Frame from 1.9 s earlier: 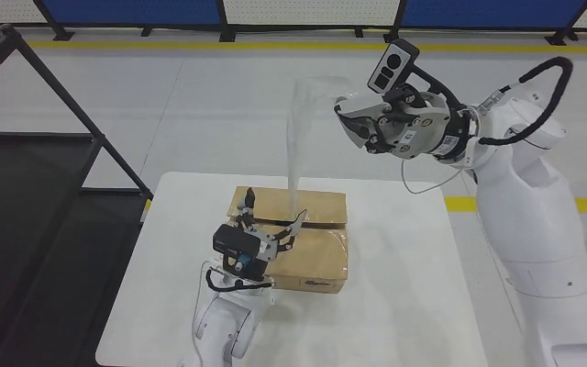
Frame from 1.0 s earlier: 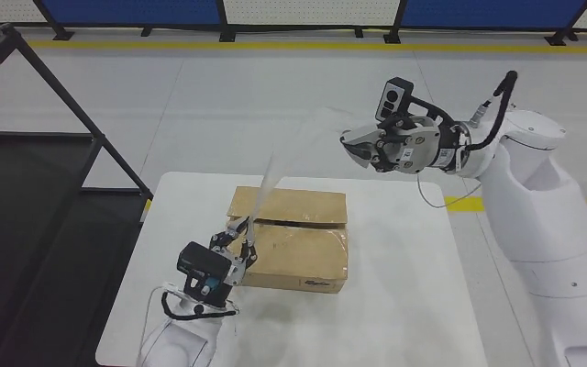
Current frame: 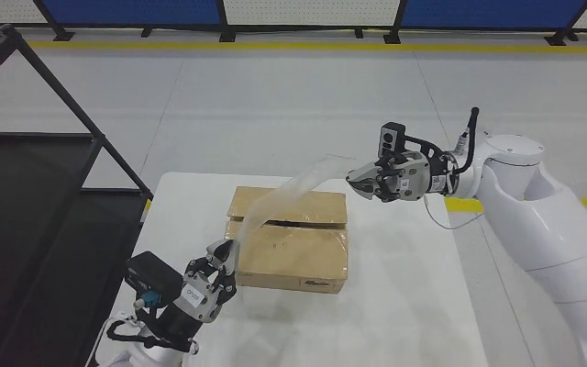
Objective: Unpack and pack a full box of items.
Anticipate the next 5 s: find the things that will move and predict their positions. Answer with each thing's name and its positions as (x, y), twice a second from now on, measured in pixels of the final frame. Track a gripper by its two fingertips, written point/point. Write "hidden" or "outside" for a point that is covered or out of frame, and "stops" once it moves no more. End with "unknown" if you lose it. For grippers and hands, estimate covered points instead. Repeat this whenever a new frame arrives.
clear tape strip: (280, 198) (275, 226) (273, 237) (270, 240) (268, 238) (267, 232) (265, 227) (263, 224) (261, 225) (250, 228) (254, 228)
robot's left gripper: (237, 239)/(237, 240) (198, 237)/(198, 237) (208, 251)/(208, 251) (192, 238)/(192, 238) (199, 229)/(200, 229) (204, 230)/(204, 230) (205, 228)/(205, 228) (208, 230)/(209, 230) (201, 231)/(215, 225) (174, 231)/(215, 210) (166, 229)/(207, 206)
robot's right gripper: (345, 179)/(345, 179) (330, 235)/(330, 236) (333, 263)/(333, 263) (325, 272)/(325, 272) (328, 272)/(329, 272) (322, 260)/(322, 261) (315, 251)/(315, 252) (310, 245)/(310, 245) (303, 234)/(303, 235) (303, 233)/(303, 233) (307, 223)/(307, 224)

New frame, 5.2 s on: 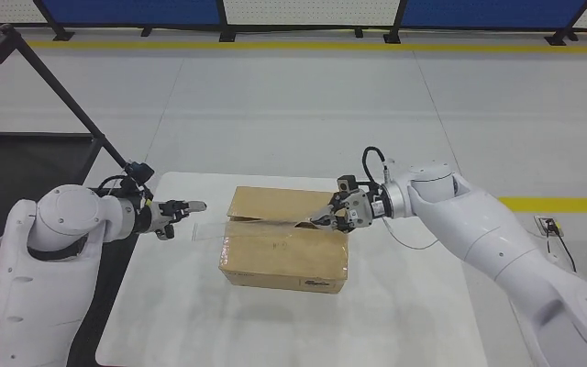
clear tape strip: (256, 228) (260, 225) (260, 225) (263, 223) (266, 221) (269, 220) (277, 222) stops
robot's left gripper: (169, 228)/(207, 203) (198, 239)/(191, 198) (178, 247)/(188, 207) (197, 244)/(197, 207) (203, 216)/(203, 216) (208, 208)/(208, 208) (213, 213)/(214, 208) (213, 221)/(215, 201) (199, 219)/(200, 192) (210, 211)/(215, 190) (227, 210)/(236, 189)
robot's right gripper: (309, 220)/(309, 220) (310, 214)/(310, 215) (310, 214)/(310, 215) (310, 214)/(310, 215) (310, 214)/(310, 215) (322, 211)/(322, 211) (332, 222)/(332, 222) (337, 223)/(337, 224) stops

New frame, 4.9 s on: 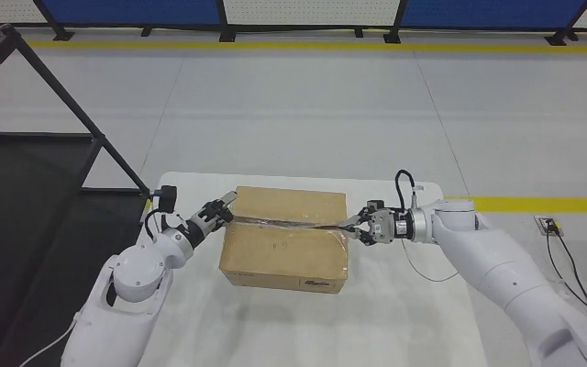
robot's left gripper: (225, 211)/(235, 191) (235, 213)/(244, 193) (239, 213)/(245, 195) (240, 213)/(246, 196) (241, 213)/(246, 197) (242, 212)/(246, 196) (242, 211)/(246, 196) (241, 210)/(244, 196) (206, 201)/(204, 185) (168, 225)/(153, 191) (161, 231)/(142, 198)
robot's right gripper: (336, 226)/(336, 227) (336, 227)/(336, 228) (336, 222)/(337, 232) (348, 205)/(349, 244) (373, 183)/(360, 238) (333, 202)/(333, 248) (317, 231)/(318, 231) (311, 227)/(312, 228) (296, 226)/(296, 227) (271, 227)/(271, 228) (246, 219)/(246, 219)

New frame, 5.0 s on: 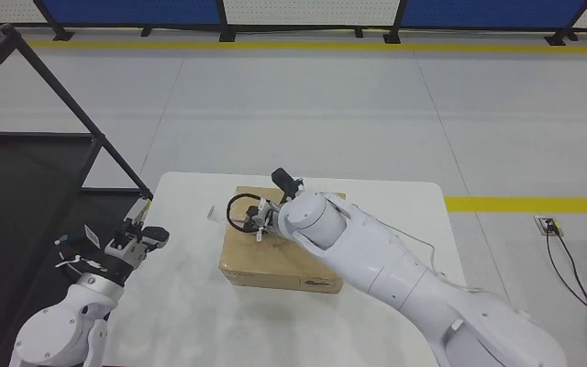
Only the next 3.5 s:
robot's left gripper: (161, 231)/(142, 198) (157, 234)/(137, 201) (168, 225)/(152, 193) (173, 221)/(157, 189) (171, 218)/(155, 185) (175, 214)/(162, 181) (183, 218)/(176, 184) (193, 222)/(193, 189)
robot's right gripper: (246, 219)/(246, 219) (241, 223)/(241, 224) (253, 221)/(253, 221) (276, 223)/(276, 223) (298, 227)/(298, 228) (318, 227)/(319, 227) (339, 229)/(339, 230) (350, 235)/(350, 235)

